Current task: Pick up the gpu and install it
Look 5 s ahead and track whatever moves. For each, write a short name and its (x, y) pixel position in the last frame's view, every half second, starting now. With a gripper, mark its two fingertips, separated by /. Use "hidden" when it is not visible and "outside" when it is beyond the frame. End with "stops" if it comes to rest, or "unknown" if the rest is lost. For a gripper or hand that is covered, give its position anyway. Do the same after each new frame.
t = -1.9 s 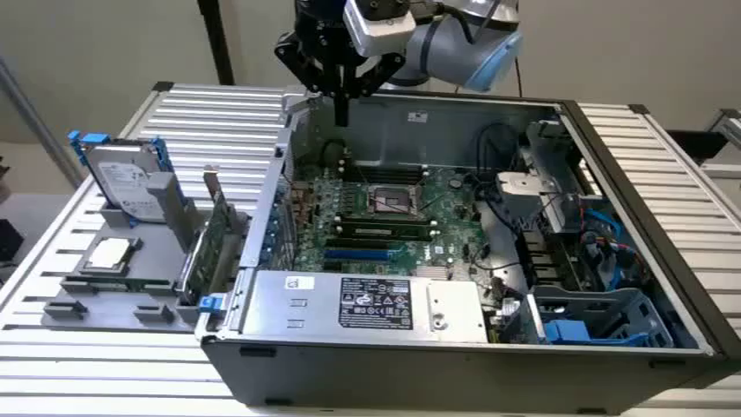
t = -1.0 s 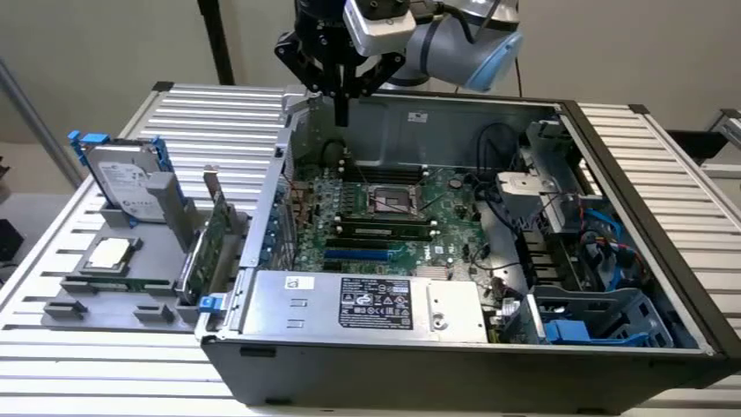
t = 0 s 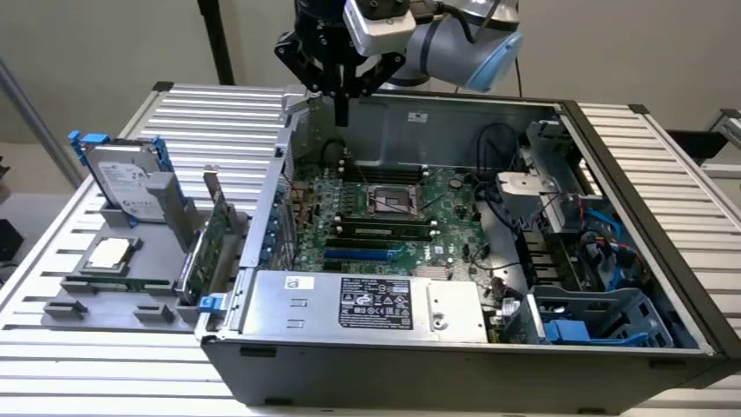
gripper: (343, 123)/(343, 123) (338, 127)/(338, 127) (325, 133)/(325, 133) (306, 138)/(306, 138) (287, 142)/(287, 142) (267, 146)/(267, 146) (248, 150)/(248, 150) (228, 154)/(228, 154) (209, 159)/(209, 159) (190, 163)/(190, 163) (175, 168)/(175, 168)

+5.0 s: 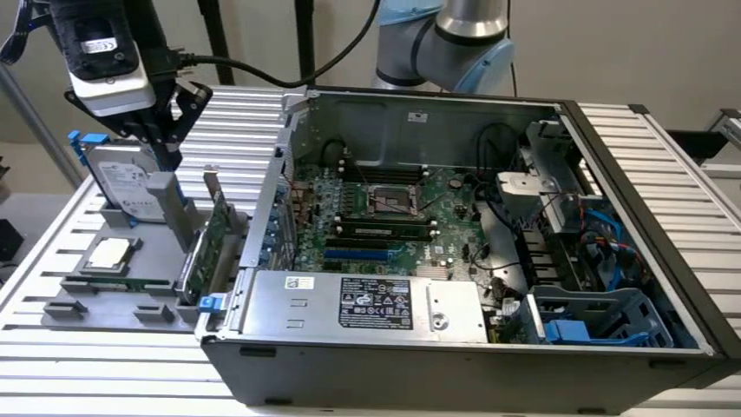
gripper: (175, 168)/(175, 168) (175, 169)/(175, 169) (175, 169)/(175, 169) (175, 169)/(175, 169) (211, 162)/(131, 157) (211, 162)/(131, 157) (213, 168)/(134, 164) (215, 175)/(138, 170) (217, 181)/(141, 176) (219, 187)/(144, 182) (220, 193)/(147, 188)

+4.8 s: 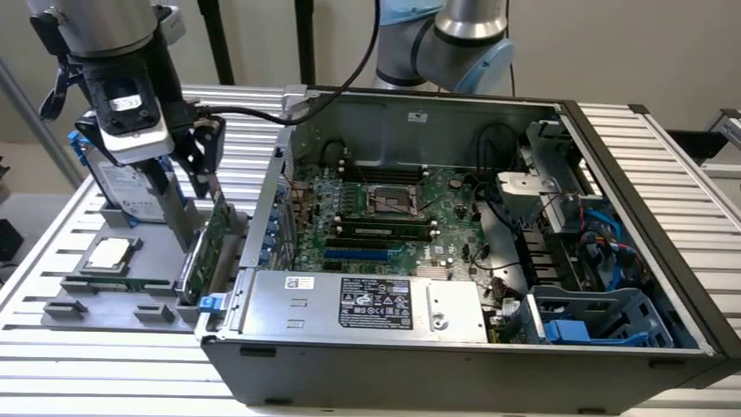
gripper: (220, 191)/(146, 186) (222, 196)/(149, 192) (223, 202)/(152, 198) (225, 207)/(154, 203) (225, 213)/(155, 209) (224, 219)/(154, 215) (223, 224)/(155, 220) (225, 229)/(158, 225) (226, 234)/(160, 230) (228, 239)/(163, 235) (230, 243)/(165, 239)

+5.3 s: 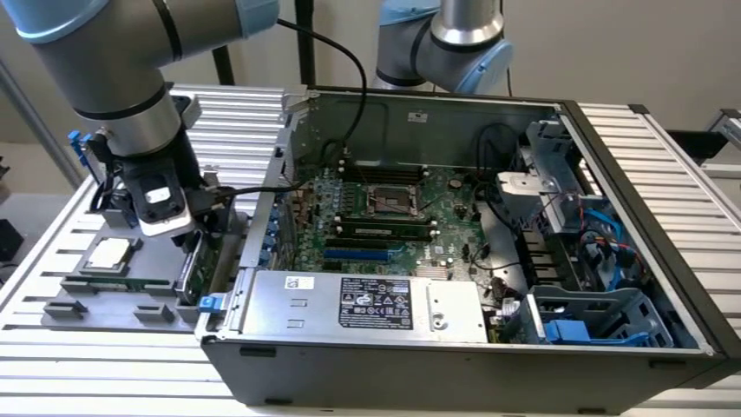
gripper: (231, 244)/(167, 240) (231, 244)/(167, 240) (231, 245)/(167, 241) (232, 245)/(168, 241) (233, 245)/(169, 241) (204, 248)/(204, 248) stops

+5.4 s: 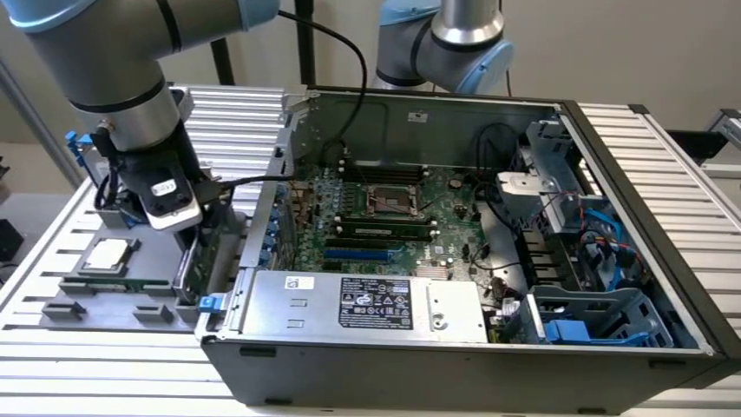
green graphics card: (200, 241) (196, 233) (191, 225) (187, 216) (186, 206) (187, 193) (191, 180) (206, 164) (220, 151) (239, 142) (258, 137)
gripper: (201, 245)/(201, 245) (196, 234)/(196, 234) (191, 222)/(191, 222) (187, 209)/(187, 209) (184, 196)/(184, 196) (183, 181)/(183, 181) (191, 166)/(191, 166) (207, 149)/(207, 149) (223, 131)/(223, 131) (241, 115)/(241, 115) (264, 112)/(264, 112)

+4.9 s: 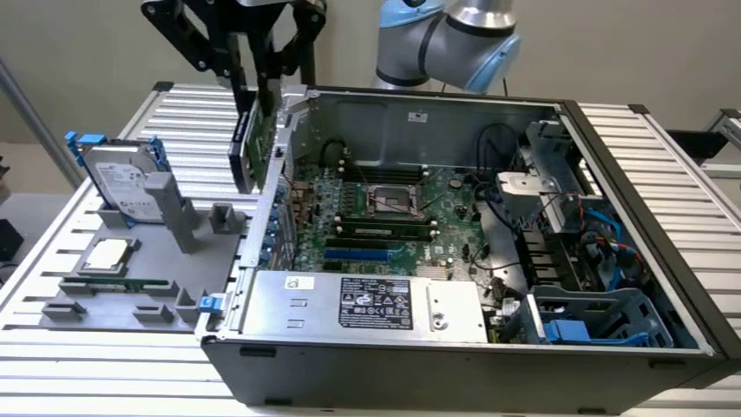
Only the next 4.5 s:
green graphics card: (254, 137) (277, 137) (301, 138) (329, 141) (354, 145) (371, 148) (383, 152) (387, 153) (391, 155) (394, 156)
gripper: (260, 112)/(260, 112) (284, 113)/(284, 113) (308, 113)/(308, 113) (333, 118)/(333, 118) (357, 124)/(357, 124) (372, 126)/(372, 126) (383, 133)/(383, 133) (393, 139)/(393, 139) stops

